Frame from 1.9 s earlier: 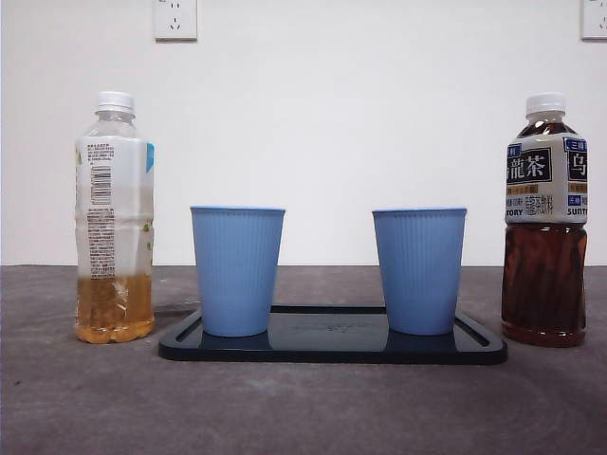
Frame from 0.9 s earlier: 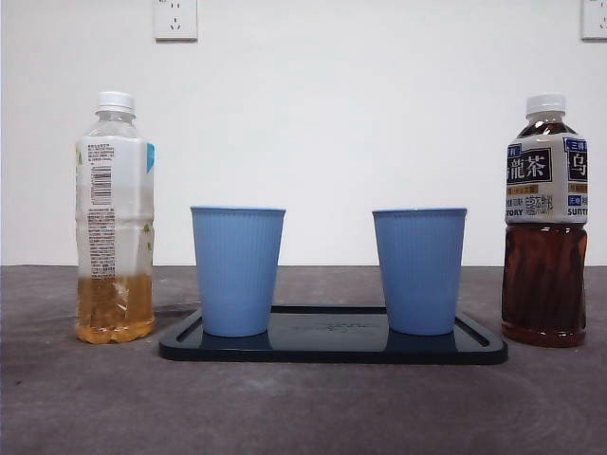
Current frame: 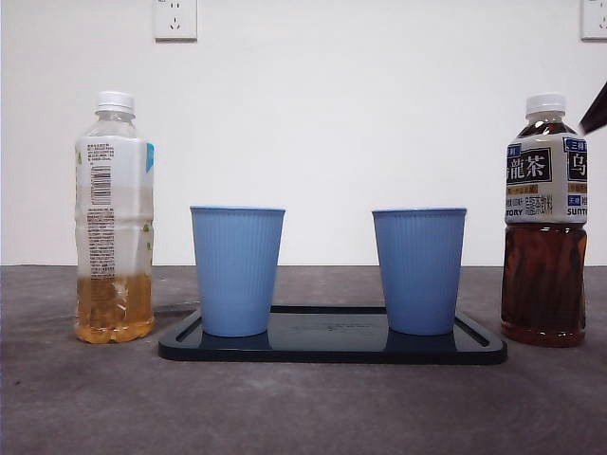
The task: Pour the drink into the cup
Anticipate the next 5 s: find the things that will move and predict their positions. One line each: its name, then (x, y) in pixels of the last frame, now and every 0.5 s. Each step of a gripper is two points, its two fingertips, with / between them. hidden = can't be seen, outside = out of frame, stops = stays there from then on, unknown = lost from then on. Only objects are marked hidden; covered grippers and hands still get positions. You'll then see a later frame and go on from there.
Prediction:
dark oolong tea bottle: (545, 222) (545, 222) (545, 222) (549, 221) (561, 222) (575, 144) (569, 111) (556, 121) (544, 133) (542, 133) (541, 110)
right gripper: (581, 130)/(605, 166) (536, 201)/(605, 223) (504, 215)/(590, 234) (501, 226)/(571, 242) (520, 228)/(575, 240) (544, 159)/(595, 160) (559, 139)/(591, 129) (560, 157)/(582, 137) (555, 168)/(575, 146) (554, 170)/(574, 146) (533, 139)/(568, 129)

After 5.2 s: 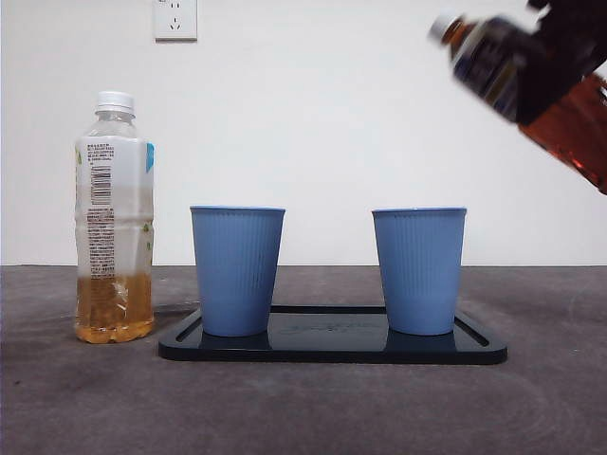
dark oolong tea bottle: (541, 99) (542, 109) (534, 195) (539, 222) (551, 222) stops
white-labelled bottle of yellow drink: (115, 220) (115, 220) (115, 220) (115, 220) (115, 220) (115, 220) (115, 220) (111, 220) (101, 203) (88, 162) (55, 92)
left gripper: outside outside outside outside outside (110, 175)/(27, 210) (146, 233)/(66, 252) (153, 249)/(85, 262) (133, 236)/(76, 239) (104, 204)/(51, 192) (31, 135)/(8, 120)
right gripper: (522, 123)/(564, 120) (503, 123)/(564, 123) (497, 208)/(556, 211) (495, 232)/(556, 237) (495, 249)/(574, 255) (525, 182)/(603, 208) (526, 146)/(601, 193) (522, 137)/(595, 191) (511, 114)/(576, 181) (496, 75)/(548, 162) (484, 55)/(526, 151)

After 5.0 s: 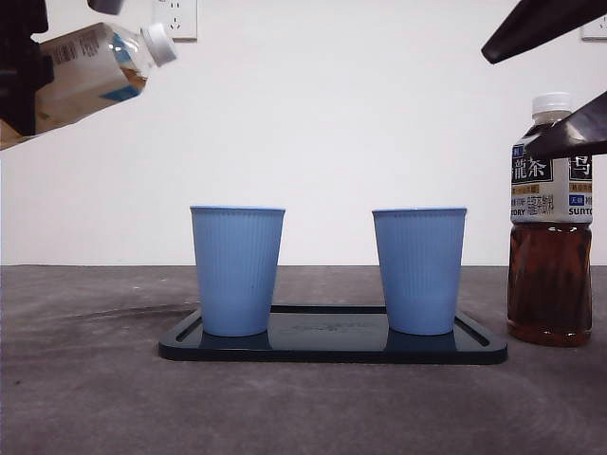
white-labelled bottle of yellow drink: (54, 91) (70, 127) (78, 129) (79, 121) (82, 122) (96, 127) (122, 107) (124, 117) (106, 160) (89, 191) (96, 216)
left gripper: (30, 134)/(8, 118) (36, 164)/(19, 147) (47, 163)/(29, 144) (49, 153)/(30, 136) (53, 154)/(34, 137) (72, 163)/(51, 146) (121, 148)/(81, 131) (147, 157)/(90, 146) (140, 197)/(80, 196) (124, 226)/(67, 229) (130, 249)/(72, 252)
right gripper: (485, 56)/(526, 152) (473, 35)/(507, 144) (471, 30)/(504, 143) (469, 26)/(501, 142) (468, 25)/(500, 142) (468, 25)/(500, 142) (468, 26)/(500, 142) (468, 31)/(502, 143) (467, 36)/(503, 146) (467, 38)/(504, 148) (467, 43)/(507, 150)

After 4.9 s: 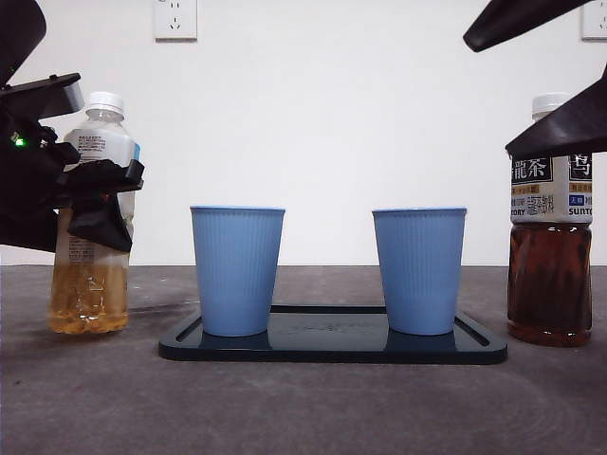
left gripper: (130, 248)/(72, 251) (132, 252)/(72, 255) (137, 259)/(55, 264) (144, 263)/(55, 271) (135, 249)/(41, 256) (101, 226)/(2, 232) (69, 138)/(0, 161) outside outside outside outside
right gripper: (467, 43)/(506, 150) (467, 44)/(507, 151) (467, 44)/(507, 151) (467, 44)/(507, 151) (467, 44)/(507, 151) (469, 75)/(521, 160) (497, 131)/(572, 178) (518, 145)/(596, 190) (526, 152)/(605, 194) stops

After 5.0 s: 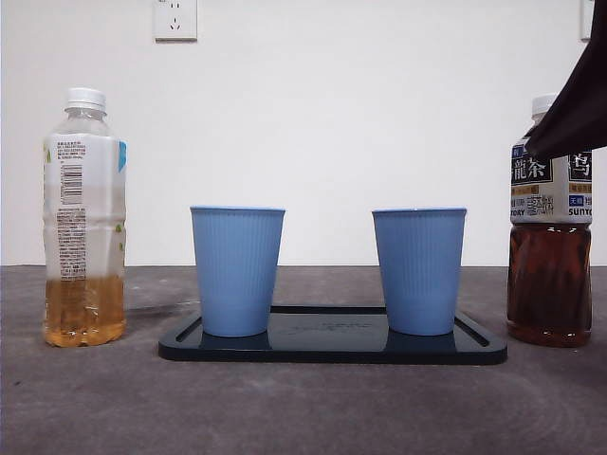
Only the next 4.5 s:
right gripper: (526, 152)/(605, 194) (527, 151)/(605, 193) (558, 99)/(605, 149) outside outside outside outside outside outside outside

